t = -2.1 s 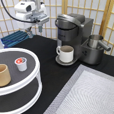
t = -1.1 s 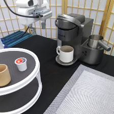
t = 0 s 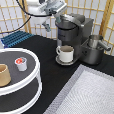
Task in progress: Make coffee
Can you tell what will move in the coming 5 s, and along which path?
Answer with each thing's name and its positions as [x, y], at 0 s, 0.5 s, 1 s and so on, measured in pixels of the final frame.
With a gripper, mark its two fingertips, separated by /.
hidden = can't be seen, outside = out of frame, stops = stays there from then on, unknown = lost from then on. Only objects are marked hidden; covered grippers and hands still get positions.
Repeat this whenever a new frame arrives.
coffee maker lid with silver handle: [70, 21] [70, 20] [70, 17] [71, 15] [71, 13] [71, 12] stops

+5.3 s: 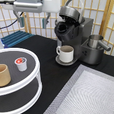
white coffee pod with red label: [21, 64] [21, 64] [21, 64] [21, 64] [21, 64] [21, 64] [21, 64] [20, 64] [19, 64] [21, 60] [26, 49]
gripper: outside outside outside outside outside/[14, 0] [16, 3]/[16, 7] [16, 7]/[17, 11] [17, 8]/[18, 12] [16, 8]/[17, 11] [17, 8]/[17, 8] outside

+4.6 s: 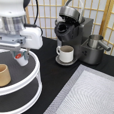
white coffee pod with red label: [21, 59] [27, 47] [35, 35] [43, 23] [48, 16] [52, 11] [55, 16] [59, 21] [59, 23] [60, 25] [60, 27]
gripper: [17, 6]/[17, 6] outside outside outside outside outside outside outside outside outside outside

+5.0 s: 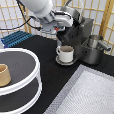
white coffee pod with red label: [60, 27] [61, 27] [61, 26] [62, 26] [62, 26] [62, 27] [62, 27] [62, 27] [62, 27] [64, 27] [65, 28]
coffee maker lid with silver handle: [71, 12] [71, 12] [71, 12] [71, 13] [71, 13] [71, 13] [71, 13] [71, 13] [71, 13] [71, 14] [70, 16]
gripper: outside outside outside outside outside outside/[73, 1] outside outside outside outside outside

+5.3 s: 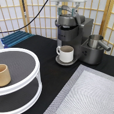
coffee maker lid with silver handle: [70, 18] [70, 18] [70, 19] [70, 19] [70, 20] [70, 21] [70, 20] [70, 20] [70, 20] [70, 20] [70, 21]
gripper: outside outside outside outside outside outside [63, 4]/[63, 9] [64, 5]/[65, 10] outside outside outside

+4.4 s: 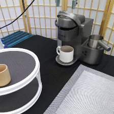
coffee maker lid with silver handle: [70, 20] [70, 21] [70, 22] stops
gripper: outside outside outside [69, 4]/[70, 9] [68, 4]/[69, 9] [59, 15]/[60, 20] [57, 5]/[58, 10] outside outside outside outside

